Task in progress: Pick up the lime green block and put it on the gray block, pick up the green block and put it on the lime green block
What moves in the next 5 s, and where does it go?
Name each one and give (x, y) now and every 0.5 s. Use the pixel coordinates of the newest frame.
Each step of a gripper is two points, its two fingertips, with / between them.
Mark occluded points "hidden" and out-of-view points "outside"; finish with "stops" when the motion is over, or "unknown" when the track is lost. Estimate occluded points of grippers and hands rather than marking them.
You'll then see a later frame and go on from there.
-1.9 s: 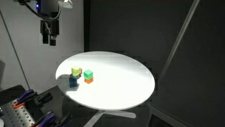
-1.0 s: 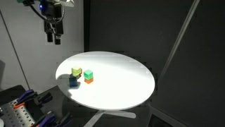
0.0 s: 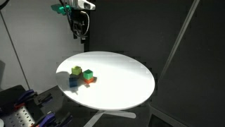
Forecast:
gripper: (82, 44)/(76, 39) (87, 50)/(80, 46) (89, 56)/(82, 51) (89, 56)/(81, 51) (90, 59)/(82, 55) (93, 63)/(85, 59) (92, 67)/(83, 63) (92, 69)/(84, 65) (93, 71)/(86, 67) (94, 72)/(86, 68) (94, 73)/(86, 70)

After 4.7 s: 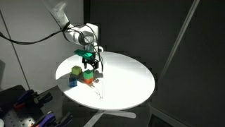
green block: (88, 74) (88, 75) (88, 75) (88, 74) (88, 72) (86, 67) (82, 63) (79, 62) (76, 62) (76, 63) (75, 64)
gripper: (94, 73)/(86, 69) (94, 74)/(86, 70) (94, 76)/(86, 72) (93, 76)/(88, 74) (92, 74)/(88, 72) (90, 68)/(86, 66) (87, 64)/(82, 62) (83, 62)/(78, 61) (80, 63)/(75, 62) stops

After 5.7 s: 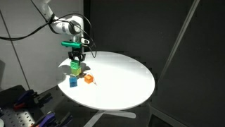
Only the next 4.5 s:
gripper: (80, 66)/(74, 65) (82, 65)/(72, 63) (82, 64)/(73, 62) (81, 59)/(72, 57) (80, 54)/(71, 52) (77, 50)/(69, 47) (74, 47)/(67, 45) (71, 45)/(64, 42) (67, 41)/(59, 37) (68, 40)/(60, 35)

